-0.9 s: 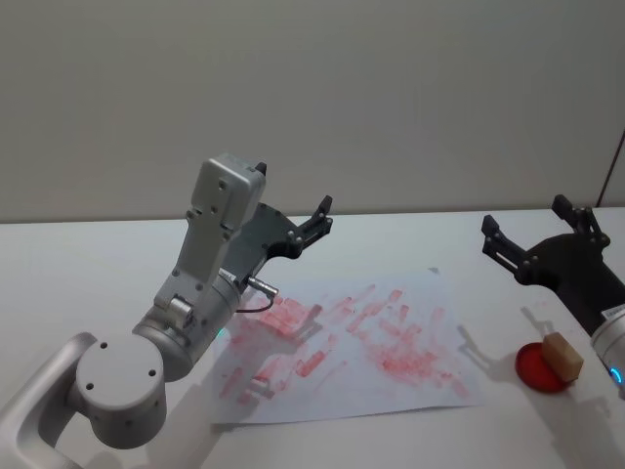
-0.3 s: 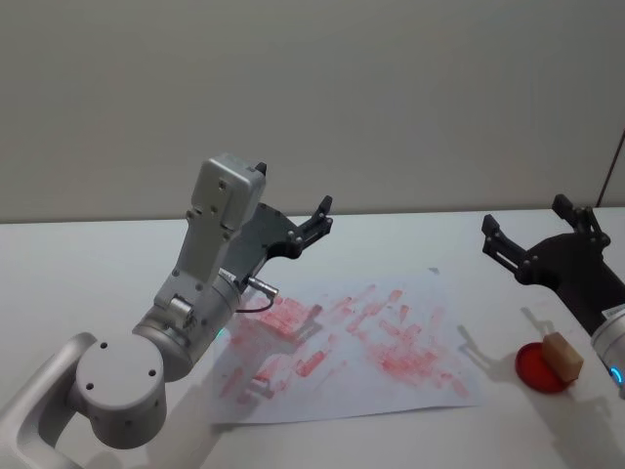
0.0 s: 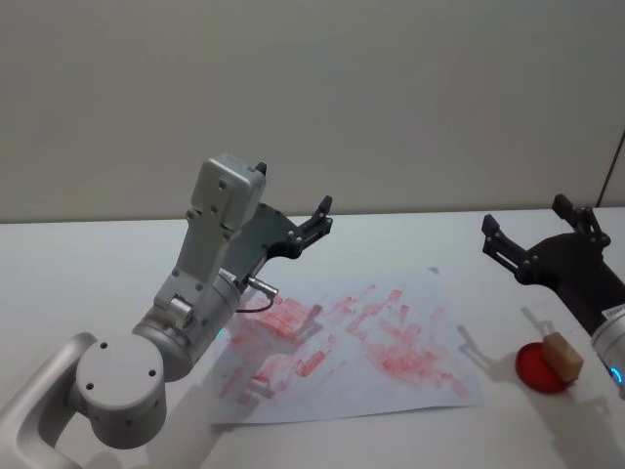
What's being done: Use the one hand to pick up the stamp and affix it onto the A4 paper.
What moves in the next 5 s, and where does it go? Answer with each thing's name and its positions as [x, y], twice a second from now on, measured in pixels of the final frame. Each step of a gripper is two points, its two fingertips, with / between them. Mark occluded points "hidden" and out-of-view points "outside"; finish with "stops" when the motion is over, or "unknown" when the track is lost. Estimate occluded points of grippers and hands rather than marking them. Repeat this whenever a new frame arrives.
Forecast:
wooden stamp: [561, 357] [561, 357] [561, 357] [561, 357] [561, 357] [561, 357] [561, 357] [560, 354] [538, 328] [485, 306] [424, 305]
robot's right gripper: [488, 224]/[553, 204] [489, 226]/[555, 206] [514, 266]/[582, 249] [546, 326]/[617, 313] [546, 351]/[615, 339] [535, 362]/[601, 348] [542, 361]/[581, 353] [554, 360]/[569, 357] [537, 335]/[552, 331] [483, 302]/[497, 296] [423, 311]/[435, 304]

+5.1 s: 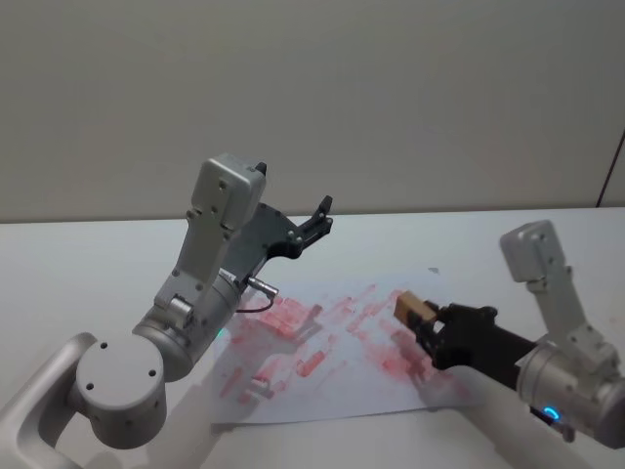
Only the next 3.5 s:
wooden stamp: [415, 312] [397, 339] [406, 333] [441, 310] [476, 286] [534, 315] [564, 341] [561, 349]
robot's right gripper: [412, 319]/[423, 312] [394, 352]/[404, 345] [391, 349]/[400, 341] [408, 303]/[419, 295] [463, 288]/[476, 280] [536, 323]/[551, 318] [564, 351]/[578, 347] [556, 352]/[576, 345]

